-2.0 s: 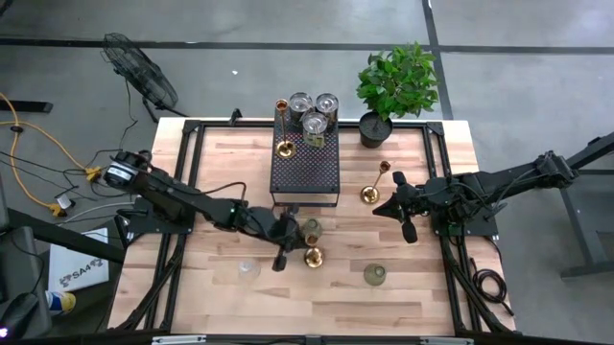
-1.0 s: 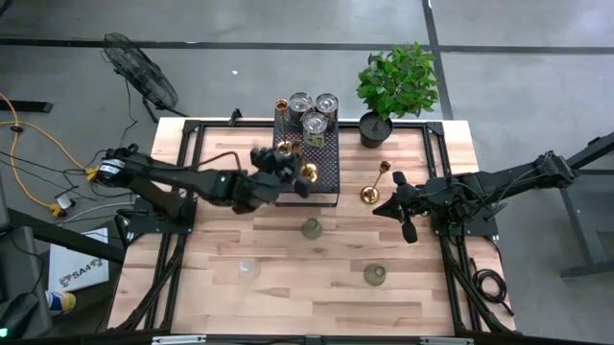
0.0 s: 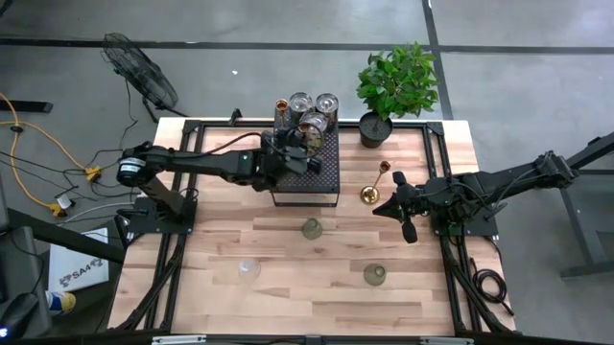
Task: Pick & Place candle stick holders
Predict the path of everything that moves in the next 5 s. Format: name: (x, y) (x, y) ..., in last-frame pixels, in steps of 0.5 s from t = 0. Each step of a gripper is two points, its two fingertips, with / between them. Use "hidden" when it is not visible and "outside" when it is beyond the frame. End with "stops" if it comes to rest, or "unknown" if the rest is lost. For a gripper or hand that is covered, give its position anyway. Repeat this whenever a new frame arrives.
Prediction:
robot's left gripper: (306, 134)/(306, 134) (308, 134)/(308, 134) (306, 130)/(306, 130) (305, 129)/(306, 129) (302, 128)/(308, 131) (305, 129)/(313, 134) (312, 135)/(317, 141) (315, 138)/(320, 144) (314, 138)/(320, 145) (303, 182)/(303, 191) (263, 187)/(263, 196)

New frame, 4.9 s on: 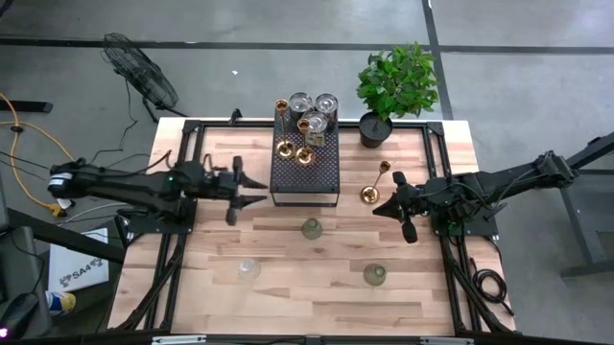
robot's left gripper: (269, 187)/(268, 196) (254, 189)/(254, 197) (251, 183)/(251, 191) (248, 185)/(248, 193) stops

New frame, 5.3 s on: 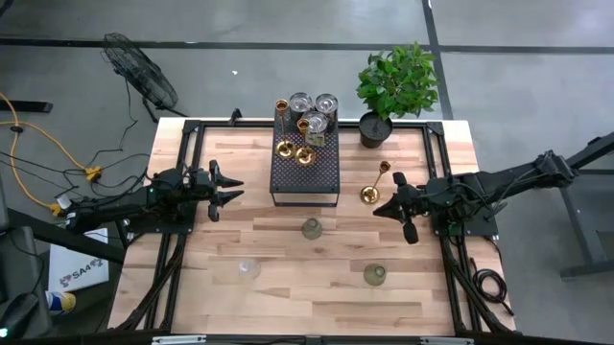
tall gold candlestick holder: (375, 184) (375, 184) (375, 184) (375, 184) (375, 184) (375, 183) (376, 180) (377, 178) (371, 172) (356, 161) (341, 150)
robot's right gripper: (373, 214)/(373, 214) (377, 214)/(377, 214) (387, 198)/(387, 198) (378, 201)/(381, 194) (377, 186)/(382, 178) (374, 179)/(379, 172) (375, 177)/(376, 175) (375, 173)/(375, 173) (374, 163)/(374, 163) (356, 153)/(356, 152) (337, 139)/(337, 138)

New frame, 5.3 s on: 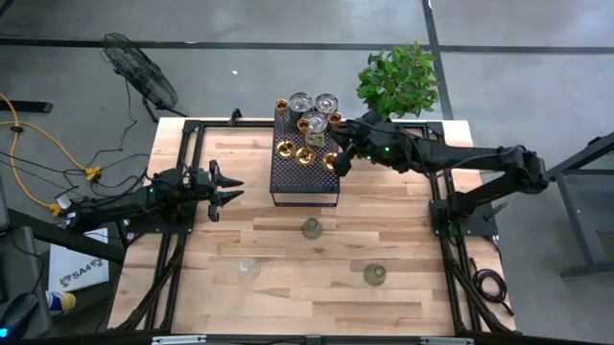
robot's right gripper: (331, 134)/(331, 134) (327, 130)/(327, 129) (324, 128)/(324, 128) (325, 124)/(325, 124) (324, 124)/(324, 123) (322, 125)/(322, 125) (322, 126)/(323, 124) (321, 128)/(324, 124) (319, 131)/(325, 123) (319, 134)/(325, 125) (330, 143)/(336, 134)

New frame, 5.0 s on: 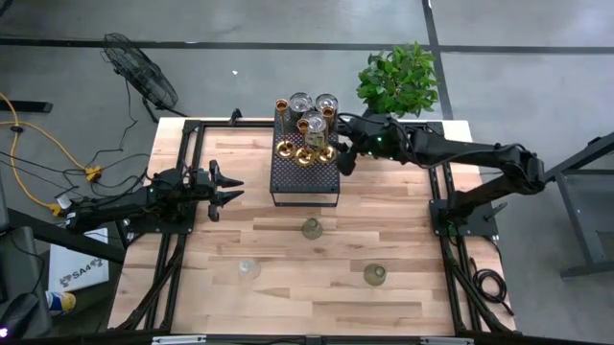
robot's right gripper: (330, 143)/(336, 134) (337, 166)/(342, 157) (356, 217)/(356, 207) (392, 260)/(392, 249) (395, 283)/(396, 267) (380, 280)/(381, 261) (380, 281)/(376, 260) (378, 281)/(372, 261) (377, 278)/(373, 264) (375, 274)/(372, 264) (371, 270)/(369, 261)

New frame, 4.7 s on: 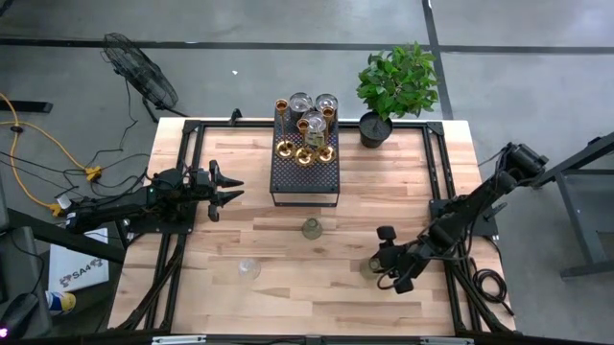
green glass candle holder: (370, 268) (366, 265) (360, 259) (348, 237) (338, 211) (335, 192) (330, 180) (324, 176) stops
robot's right gripper: (373, 271)/(370, 262) (369, 269)/(367, 260) (364, 264)/(362, 256) (347, 241)/(348, 232) (338, 204)/(340, 196) (336, 185)/(340, 178) (335, 175)/(341, 169) (325, 166)/(332, 162) stops

